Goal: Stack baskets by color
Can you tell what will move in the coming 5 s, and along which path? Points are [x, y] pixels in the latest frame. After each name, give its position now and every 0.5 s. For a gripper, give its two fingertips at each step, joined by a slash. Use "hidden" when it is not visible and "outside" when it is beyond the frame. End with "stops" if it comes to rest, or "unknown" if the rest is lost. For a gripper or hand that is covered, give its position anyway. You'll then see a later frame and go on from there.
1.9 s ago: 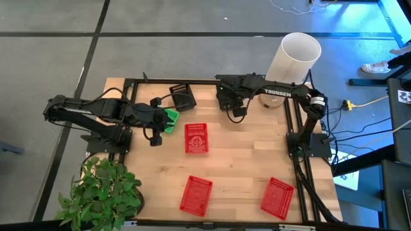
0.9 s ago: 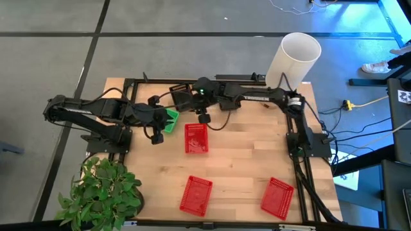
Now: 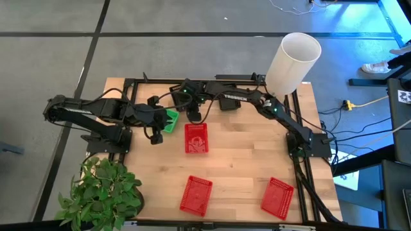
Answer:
robot's left gripper: [173, 120]/[173, 122] [173, 120]/[173, 122] [173, 120]/[173, 122] [172, 112]/[173, 114] [171, 108]/[172, 111] stops
robot's right gripper: [186, 110]/[186, 105] [189, 110]/[189, 105] [192, 107]/[192, 103] [195, 90]/[198, 88] [194, 85]/[197, 83] [193, 91]/[196, 90] [191, 94]/[195, 92] [191, 95]/[194, 94] [193, 97]/[194, 96] [195, 97]/[195, 97] [201, 100]/[201, 100]

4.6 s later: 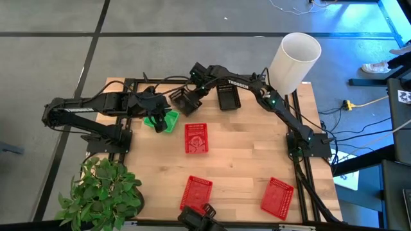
black plastic basket: [184, 101] [184, 102] [184, 103] [184, 103] [185, 103] [187, 103] [191, 103] [203, 95] [217, 90] [222, 79] [227, 83]
robot's right gripper: [196, 97]/[196, 97] [202, 99]/[202, 99] [197, 100]/[198, 100] [193, 98]/[196, 96] [193, 100]/[196, 98] [194, 104]/[197, 103] [200, 103]/[200, 102] [214, 91]/[214, 91] [228, 86]/[228, 86] [235, 76]/[235, 76] [240, 83]/[240, 83]

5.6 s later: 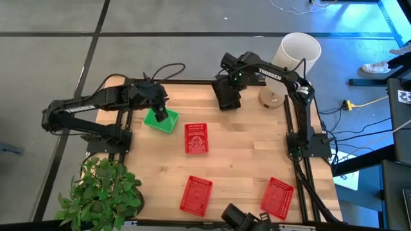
robot's left gripper: [168, 96]/[169, 98] [168, 94]/[169, 97] [168, 94]/[169, 97] [168, 94]/[169, 97] [168, 94]/[169, 97] [168, 95]/[169, 97] [168, 94]/[169, 97] [168, 99]/[169, 101] [173, 113]/[173, 116] [177, 128]/[177, 130] [177, 133]/[176, 136]
robot's right gripper: [236, 92]/[236, 92] [235, 91]/[236, 91] [231, 92]/[232, 92] [229, 92]/[232, 91] [226, 86]/[229, 86] [229, 84]/[232, 83] [229, 90]/[232, 89] [224, 89]/[226, 86] [230, 121]/[230, 116] [250, 159]/[249, 154] [248, 173]/[247, 168]

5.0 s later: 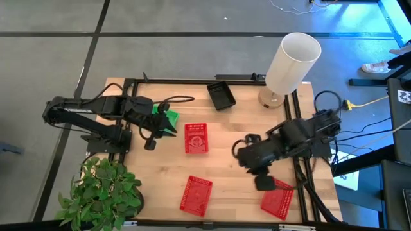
robot's left gripper: [177, 133]/[176, 136] [175, 139]/[174, 142] [173, 138]/[172, 140] [168, 136]/[167, 139] stops
robot's right gripper: [248, 173]/[247, 168] [225, 177]/[225, 173] [208, 173]/[208, 172] [202, 179]/[203, 173] [201, 181]/[202, 176] [199, 179]/[200, 174] [198, 177]/[199, 176] [195, 170]/[195, 170] [194, 179]/[195, 175] [197, 186]/[198, 181] [196, 184]/[197, 179]

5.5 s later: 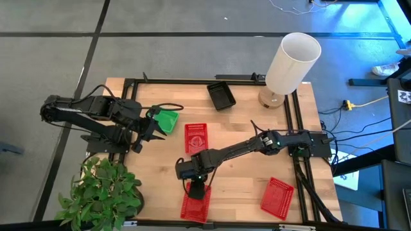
red plastic basket: [196, 202] [199, 193] [202, 178] [202, 141] stops
robot's left gripper: [166, 136]/[165, 139] [166, 136]/[165, 139] [166, 136]/[164, 139] [167, 128]/[167, 131] [170, 121]/[170, 124] [171, 120]/[171, 122] [171, 120]/[171, 123] [171, 120]/[171, 123] [171, 126]/[171, 129] stops
robot's right gripper: [196, 188]/[197, 183] [197, 186]/[197, 185] [200, 165]/[200, 165] [200, 130]/[200, 130] [195, 121]/[195, 121] [200, 123]/[200, 123] [200, 125]/[200, 124] [212, 124]/[212, 122] [236, 135]/[236, 133] [265, 157]/[266, 156] [271, 170]/[272, 169]

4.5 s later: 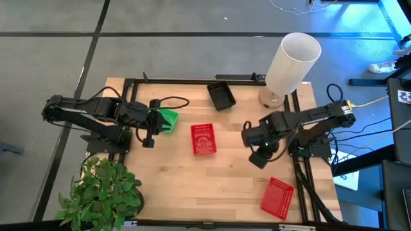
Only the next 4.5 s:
robot's right gripper: [265, 157]/[266, 156] [271, 170]/[272, 169] [265, 173]/[266, 171] [271, 179]/[272, 174] [276, 182]/[278, 177] [282, 184]/[284, 180] [283, 180]/[285, 175] [280, 170]/[282, 167] [281, 178]/[282, 175] [279, 183]/[280, 179]

